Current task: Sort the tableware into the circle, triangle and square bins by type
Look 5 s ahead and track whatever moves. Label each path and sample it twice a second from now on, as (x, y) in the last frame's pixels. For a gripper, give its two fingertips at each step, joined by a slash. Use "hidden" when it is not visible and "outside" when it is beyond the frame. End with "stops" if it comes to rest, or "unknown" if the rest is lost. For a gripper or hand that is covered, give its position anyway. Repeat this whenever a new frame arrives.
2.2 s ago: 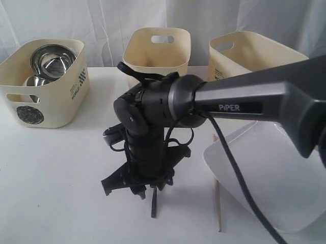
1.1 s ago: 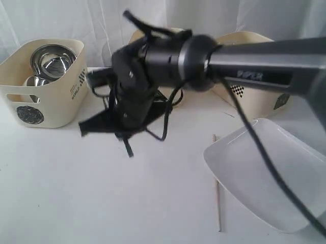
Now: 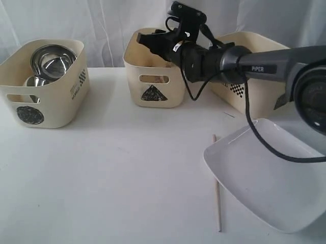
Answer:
wooden chopstick: (217, 183) (217, 183) (217, 183) (217, 183) (217, 183) (215, 182) (192, 171) (174, 128) (174, 56) (174, 19) (169, 44)
robot's right gripper: (151, 38)/(166, 42) (217, 155)/(217, 155) (209, 203)/(229, 202) (201, 204)/(220, 203) (204, 201)/(222, 199) (209, 207)/(220, 206) (192, 191)/(194, 190) (183, 154)/(186, 154) (169, 86)/(172, 86) (169, 14)/(172, 14) (161, 31)/(165, 32)

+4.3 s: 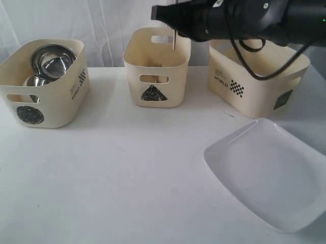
wooden chopstick: (176, 9) (171, 34) (166, 59) (164, 69) stops
white square plate: (273, 175) (273, 175) (273, 175) (273, 175) (273, 175) (265, 174) (252, 172) (242, 173) (236, 175) (229, 176) (221, 152)
robot's right gripper: (172, 24)/(175, 24) (164, 25)/(166, 25) (156, 40)/(166, 41) (206, 61)/(206, 61) outside outside (307, 171)/(323, 177) (298, 170)/(301, 172) (292, 161)/(296, 163) (282, 166)/(288, 169) (263, 176)/(264, 177)

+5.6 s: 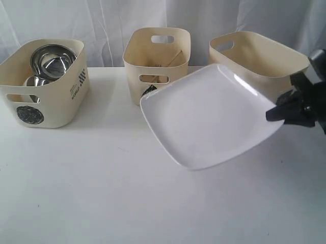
white square plate: (211, 116) (236, 88) (260, 60) (284, 32) (271, 56) stops
robot's right gripper: (267, 117)/(268, 118) (294, 14)/(294, 16) (319, 18)/(320, 19) outside (315, 31)/(325, 34) outside outside outside outside outside outside

